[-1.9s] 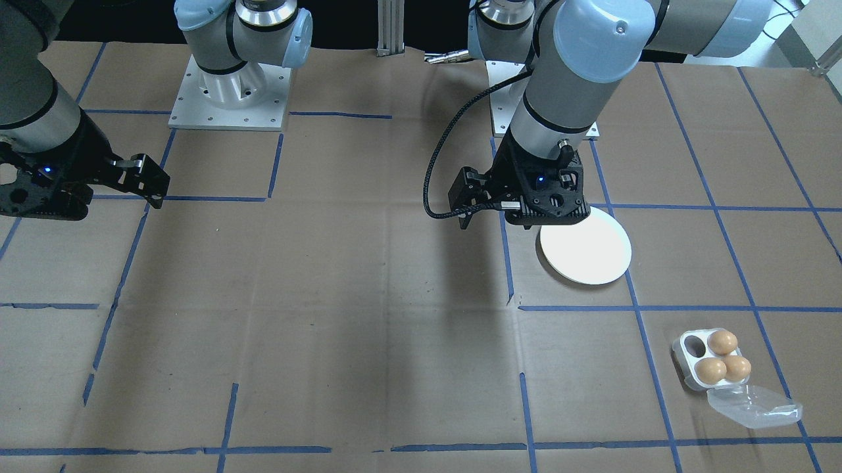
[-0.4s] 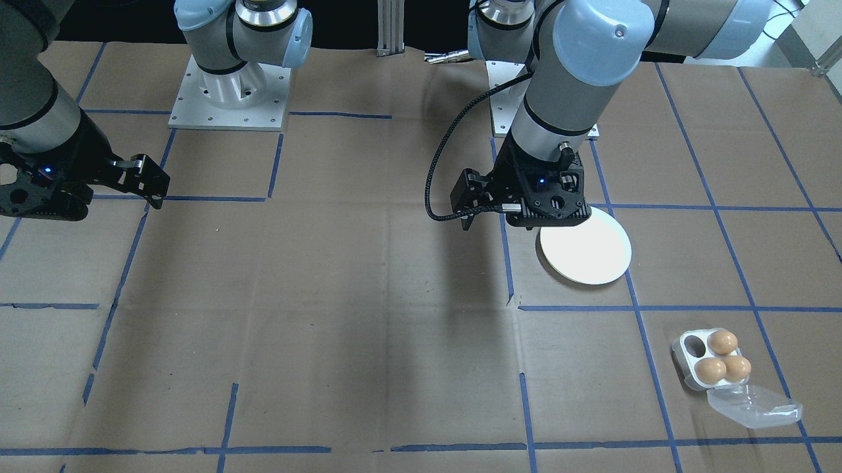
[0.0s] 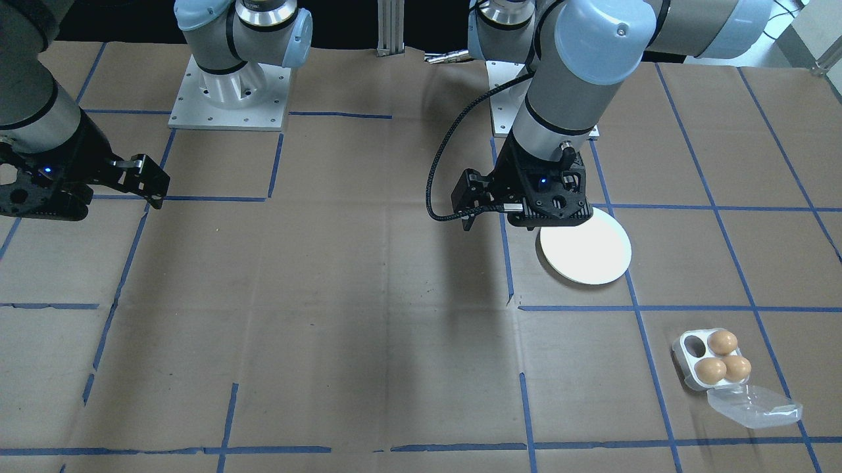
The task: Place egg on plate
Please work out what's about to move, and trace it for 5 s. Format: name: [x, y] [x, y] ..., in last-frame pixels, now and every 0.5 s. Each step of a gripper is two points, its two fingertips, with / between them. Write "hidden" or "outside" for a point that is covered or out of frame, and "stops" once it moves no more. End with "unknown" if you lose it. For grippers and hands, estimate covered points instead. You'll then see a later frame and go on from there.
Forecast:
robot's left gripper: [527, 226]/[468, 225] [545, 232]/[487, 233] [634, 251]/[581, 256] [707, 253]/[665, 263] [752, 277]/[713, 294] [757, 307]/[718, 323] [751, 321]/[712, 333] [747, 325]/[712, 336] [747, 332]/[712, 342] [740, 337]/[710, 345] [728, 342]/[714, 346]

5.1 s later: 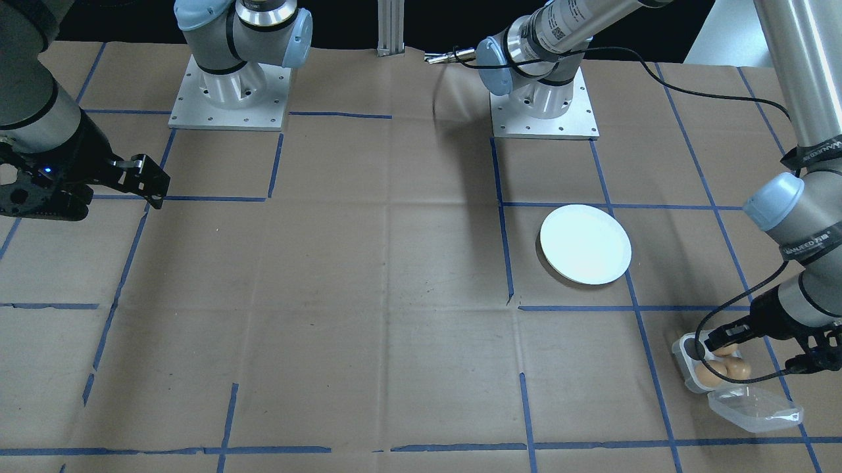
brown egg: [724, 346] [728, 346] [721, 339] [701, 320] [622, 262] [604, 260] [592, 265] [580, 269] stops
robot's left gripper: [726, 343]/[715, 346] [725, 346]/[721, 347] [734, 344]/[730, 345] [698, 319]/[694, 320] [623, 261]/[617, 262] [621, 234]/[586, 240] [653, 257]/[612, 260] [723, 322]/[674, 307] [764, 365]/[715, 332] [759, 382]/[718, 342] [753, 390]/[718, 352]

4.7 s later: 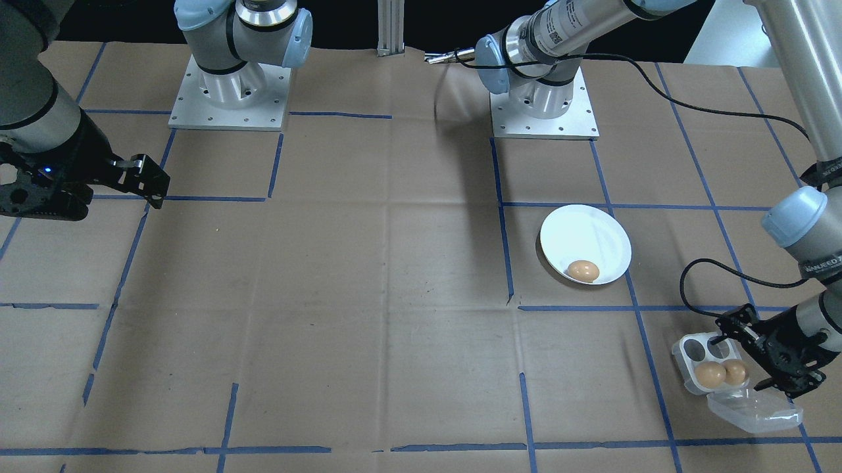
brown egg: [737, 372] [736, 372] [735, 372] [734, 372] [737, 370] [752, 359] [714, 328] [656, 289] [598, 250] [580, 246] [572, 250]
robot's left gripper: [757, 385]/[717, 344] [749, 389]/[717, 354] [745, 387]/[714, 352] [744, 384]/[718, 355] [732, 369]/[732, 369] [751, 361]/[751, 361] [725, 313]/[725, 313] [640, 248]/[635, 243] [619, 248]/[592, 220] [654, 284]/[620, 256] [713, 327]/[670, 320]

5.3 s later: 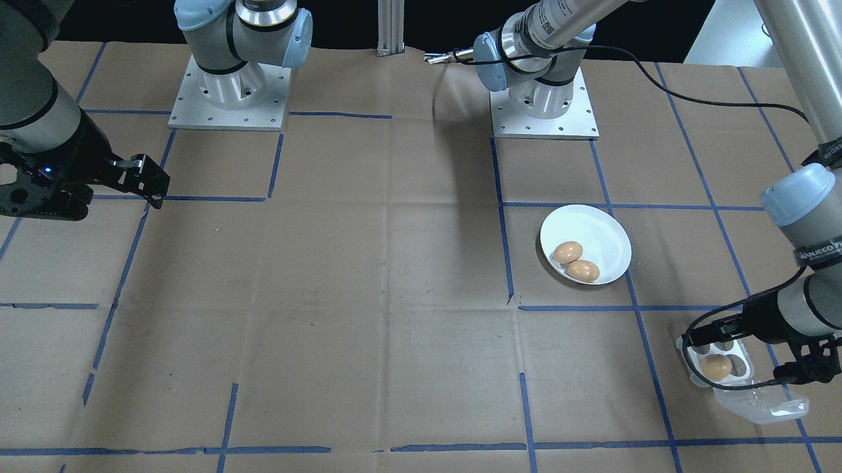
brown egg: [716, 367] [716, 367] [716, 367] [717, 367] [718, 368] [726, 369] [726, 360] [672, 291] [629, 251] [602, 255] [601, 249]
robot's left gripper: [726, 332]/[687, 340] [734, 346]/[703, 367] [738, 358]/[703, 371] [736, 364]/[701, 372] [726, 364]/[703, 369] [720, 365]/[714, 367] [737, 365]/[732, 366] [688, 298]/[684, 299] [631, 233]/[604, 238] [631, 232]/[595, 238] [658, 251]/[616, 256]

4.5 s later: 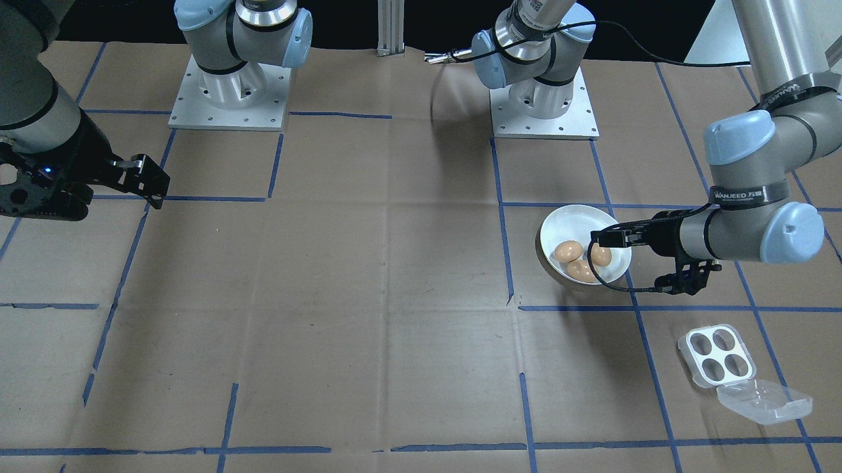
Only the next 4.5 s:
brown egg: [600, 255] [601, 249] [603, 242] [604, 236] [608, 229] stops
robot's left gripper: [632, 233]/[596, 239] [659, 252]/[616, 257] [609, 249]/[553, 245] [605, 214]/[544, 215] [609, 206]/[547, 208] [611, 206]/[550, 209] [613, 211]/[553, 218] [615, 211]/[556, 219] [618, 203]/[558, 212] [615, 200]/[556, 207]

